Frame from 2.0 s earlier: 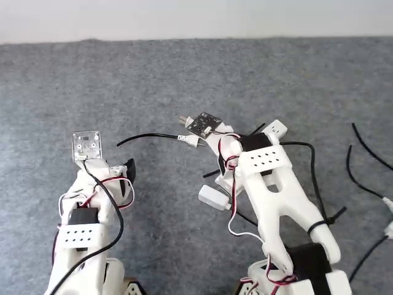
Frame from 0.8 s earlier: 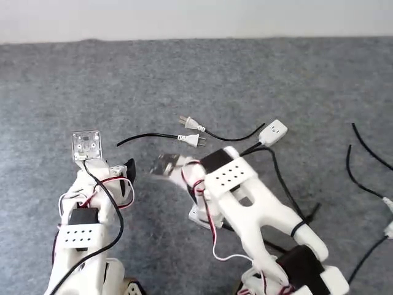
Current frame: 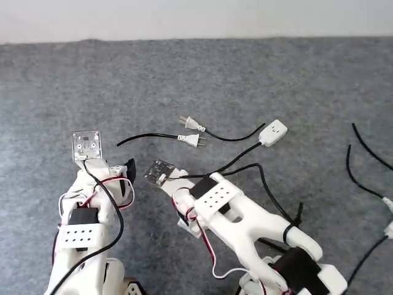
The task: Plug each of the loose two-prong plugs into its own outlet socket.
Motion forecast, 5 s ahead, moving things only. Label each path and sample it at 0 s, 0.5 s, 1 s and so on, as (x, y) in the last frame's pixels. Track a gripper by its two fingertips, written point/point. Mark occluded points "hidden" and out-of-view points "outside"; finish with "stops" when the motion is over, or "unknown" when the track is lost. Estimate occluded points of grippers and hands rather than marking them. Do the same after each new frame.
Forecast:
white outlet socket: hidden hidden hidden hidden (204, 194) (203, 186) (206, 183) (208, 181) (207, 183) (204, 186) (201, 189)
right gripper: (203, 213)/(218, 193) (204, 211)/(217, 194) (205, 210)/(217, 195) (202, 206)/(216, 195) (196, 195)/(213, 188) (194, 184)/(213, 183) (195, 185)/(216, 181) (193, 183)/(217, 178) (194, 186)/(216, 180) (192, 187)/(214, 182) (189, 188)/(212, 183)

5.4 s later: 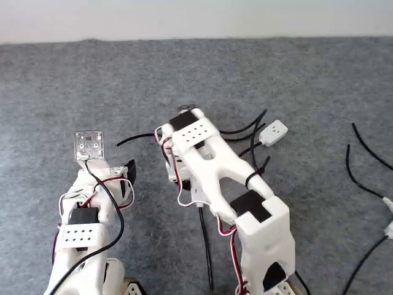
white two-prong plug: hidden hidden (192, 124) (192, 124) (192, 124) (192, 128) (193, 130) (239, 176) (250, 195) (253, 197) (258, 198)
right gripper: (187, 189)/(211, 184) (201, 160)/(222, 156) (211, 136)/(230, 132) (206, 136)/(222, 128) (201, 135)/(214, 124) (201, 137)/(210, 128) (202, 138)/(208, 131) (251, 180)/(252, 173) (264, 199)/(264, 191) (267, 202)/(267, 193) (270, 202)/(271, 194)

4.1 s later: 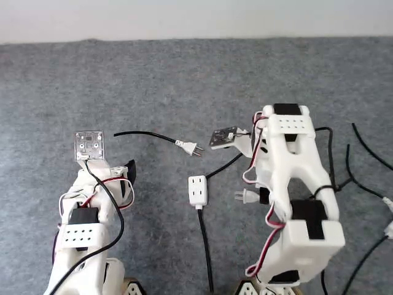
white two-prong plug: (249, 197) (254, 197) (259, 198) (256, 192) (256, 192) (256, 192) (256, 192) (256, 191) (258, 188) (260, 184) (262, 181)
right gripper: (264, 202)/(265, 193) (267, 202)/(268, 194) (270, 202)/(271, 194) (269, 195)/(272, 187) (266, 195)/(273, 187) (267, 194)/(274, 189) (267, 192)/(276, 190) (268, 190)/(278, 190) (270, 187)/(279, 188) (271, 184)/(281, 186) (273, 181)/(282, 185)

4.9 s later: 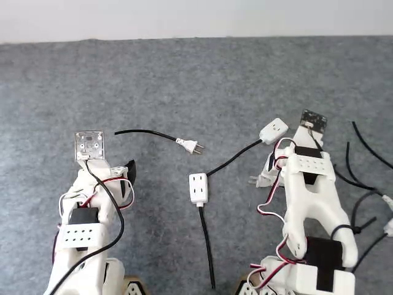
right gripper: (273, 181)/(282, 185) (273, 182)/(282, 186) (273, 183)/(282, 187) (274, 184)/(282, 187) (275, 185)/(284, 189) (276, 187)/(285, 191) (274, 183)/(285, 189) (265, 176)/(281, 181) (262, 167)/(281, 172) (266, 172)/(282, 179) (267, 181)/(280, 189)

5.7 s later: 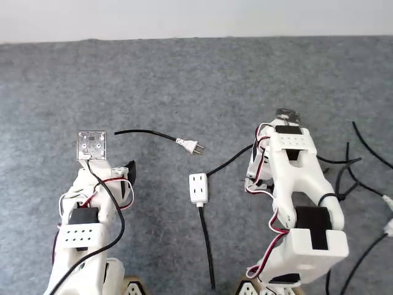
white two-prong plug: (253, 185) (254, 186) (254, 185) (255, 176) (256, 169) (256, 168) (257, 168) (257, 168) (258, 168) (258, 168) (254, 176)
right gripper: (261, 183)/(274, 187) (274, 179)/(285, 170) (263, 199)/(268, 181) (270, 186)/(275, 174) (270, 180)/(275, 170) (270, 177)/(276, 173) (269, 174)/(275, 181) (269, 171)/(275, 181) (274, 168)/(280, 177) (271, 165)/(278, 174) (264, 169)/(272, 179)

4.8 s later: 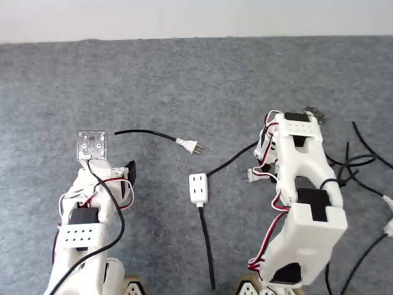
white two-prong plug: (255, 175) (252, 178) (231, 184) (261, 201) (261, 201) (264, 200) (272, 199) hidden (276, 199) stops
right gripper: (266, 169)/(274, 179) (261, 168)/(269, 178) (229, 170)/(240, 168) (262, 186)/(265, 174) (274, 173)/(281, 163) (267, 190)/(276, 180) (265, 202)/(278, 192) (276, 203)/(287, 192) (281, 182)/(293, 170) (281, 192)/(293, 179) (281, 201)/(293, 187)

